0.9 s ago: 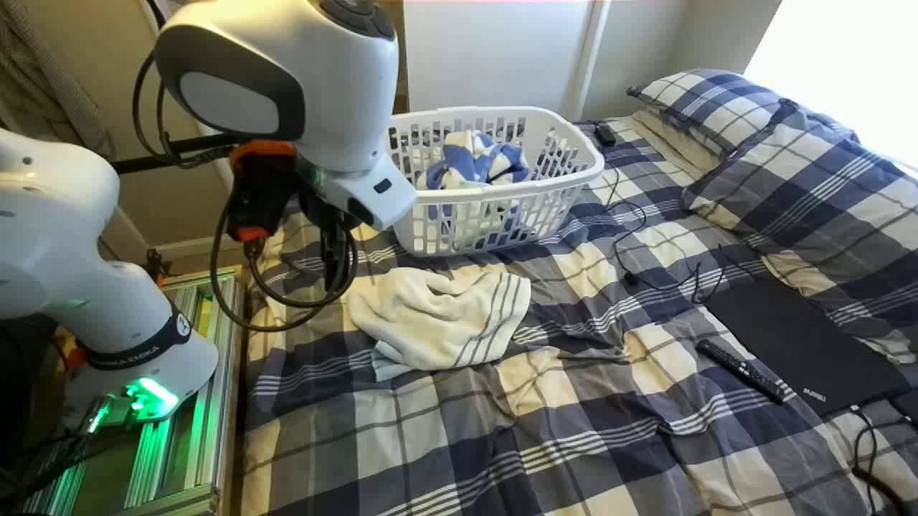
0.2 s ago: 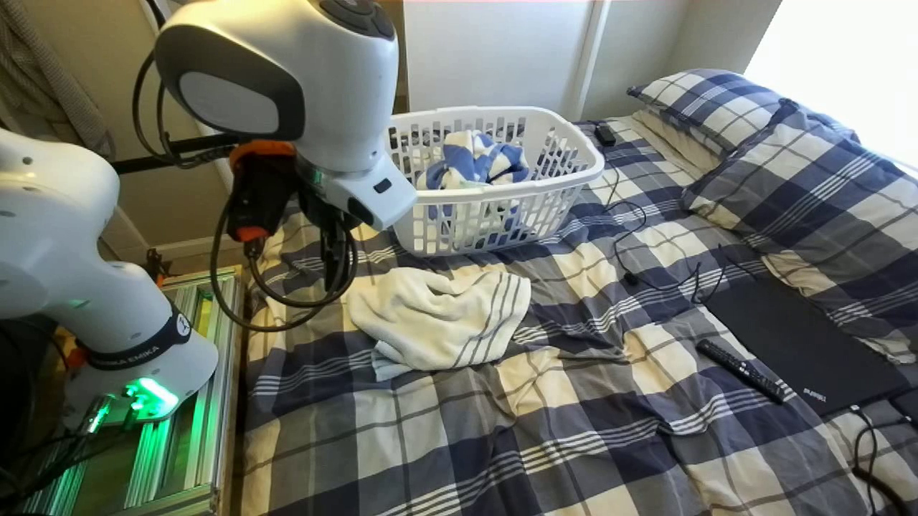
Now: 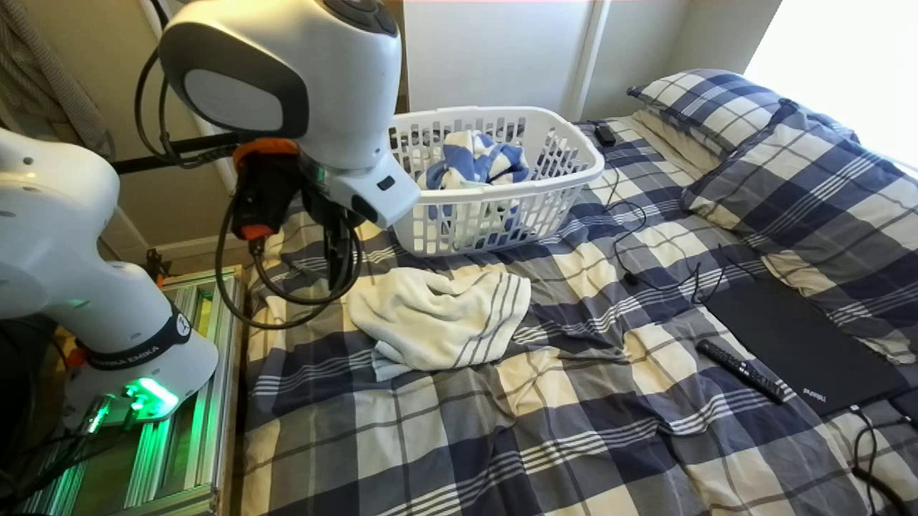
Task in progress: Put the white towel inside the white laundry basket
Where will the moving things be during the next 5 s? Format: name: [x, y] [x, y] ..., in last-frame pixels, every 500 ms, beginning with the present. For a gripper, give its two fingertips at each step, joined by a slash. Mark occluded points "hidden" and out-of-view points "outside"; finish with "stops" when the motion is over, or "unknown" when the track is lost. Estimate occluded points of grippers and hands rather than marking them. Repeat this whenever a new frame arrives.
gripper: [336, 289]/[334, 241] [396, 265]/[385, 221] [424, 262]/[410, 221] [421, 259]/[409, 219] [398, 269]/[398, 231] [370, 280]/[380, 246] [357, 272]/[378, 247] [360, 275]/[381, 252] [360, 275]/[381, 252] [386, 287]/[404, 262] [413, 304]/[424, 277]

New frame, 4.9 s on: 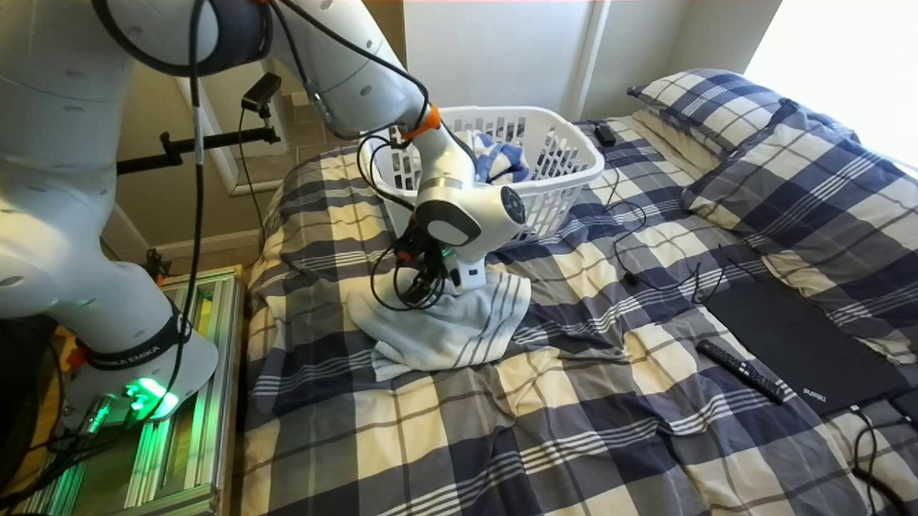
white towel with grey stripes: [439, 318] [440, 318] [442, 316] [442, 302] [437, 292] [452, 280] [458, 224] [445, 139] [443, 74] [467, 99] [486, 160]
gripper: [403, 300]/[417, 273] [421, 307]/[427, 289] [428, 296]/[429, 290] [431, 252]/[431, 247] [435, 238]/[435, 233] [473, 231]/[474, 225] [460, 150]/[458, 146] [434, 51]/[431, 49] outside [488, 42]/[470, 33] [484, 111]/[465, 92]

